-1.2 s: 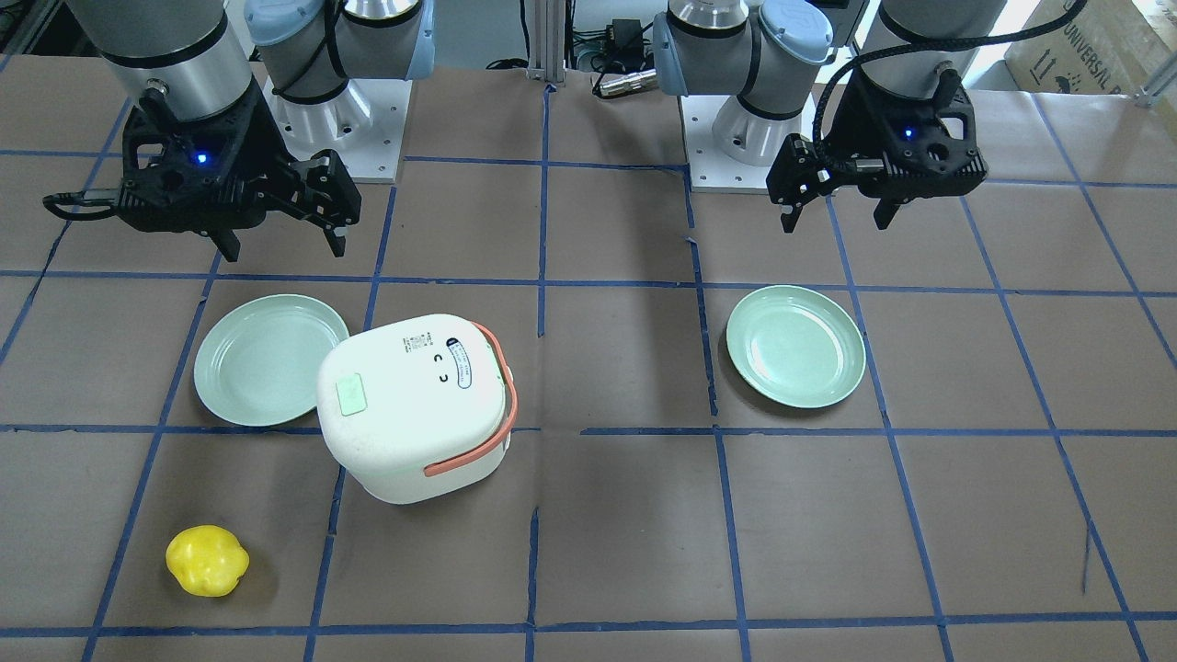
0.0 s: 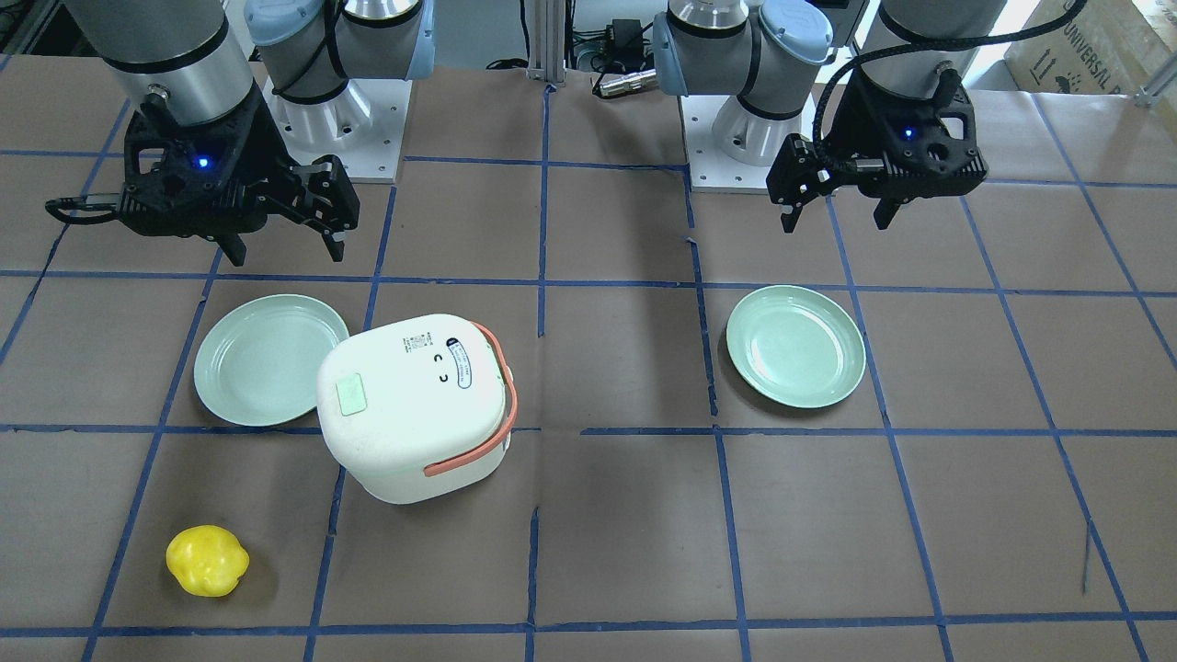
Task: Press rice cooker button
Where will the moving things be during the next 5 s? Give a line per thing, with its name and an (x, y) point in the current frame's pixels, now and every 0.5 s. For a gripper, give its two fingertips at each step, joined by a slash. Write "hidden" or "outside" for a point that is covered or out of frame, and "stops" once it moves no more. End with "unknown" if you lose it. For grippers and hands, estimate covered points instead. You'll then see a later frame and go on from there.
robot's right gripper: (337, 255)/(242, 258) (317, 274)/(271, 275) (301, 336)/(301, 336) (344, 385)/(343, 385) (349, 395)/(348, 395) (348, 408)/(348, 408) (346, 416)/(345, 416) (340, 421)/(340, 421) (343, 423)/(343, 423) (340, 421)/(339, 421) (336, 412)/(335, 412)

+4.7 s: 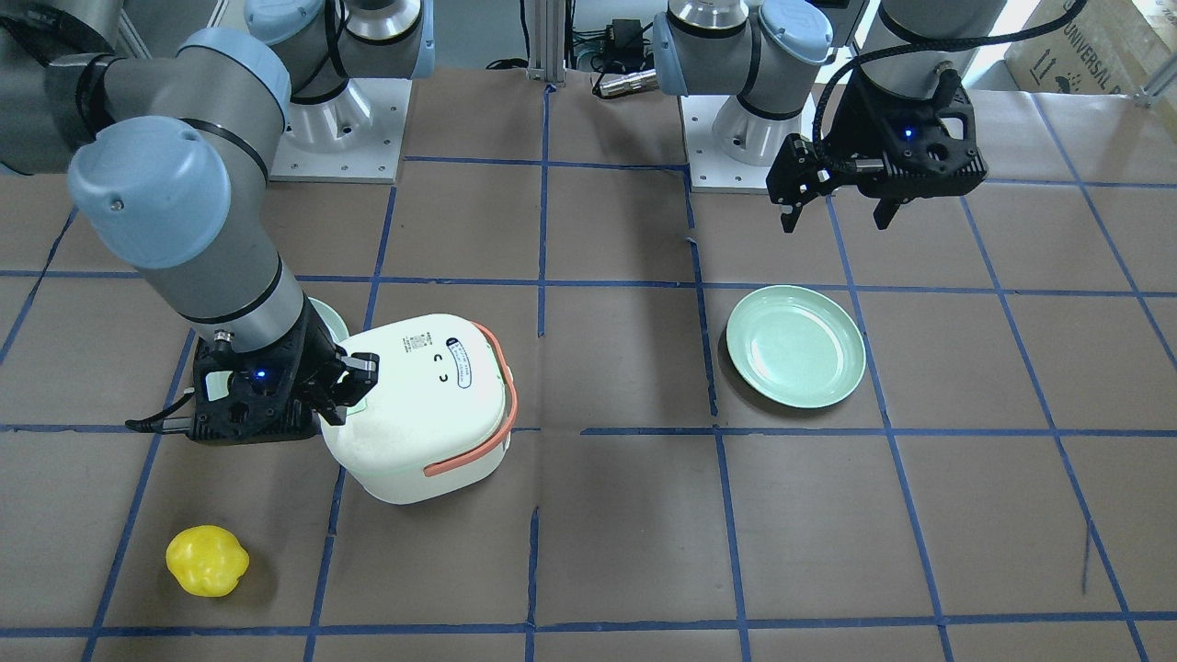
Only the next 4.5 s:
white rice cooker lid: (412, 386) (412, 386) (412, 384) (411, 378) (411, 372) (420, 360) (457, 334) (471, 324) stops
robot's right gripper: (336, 417)/(336, 417) (337, 409)/(337, 409) (344, 405)/(344, 405) (346, 407)/(346, 407) (340, 391)/(338, 391) (341, 329)/(278, 332) (294, 285)/(187, 285) (298, 276)/(194, 275) (307, 276)/(207, 276) (312, 267)/(215, 261)

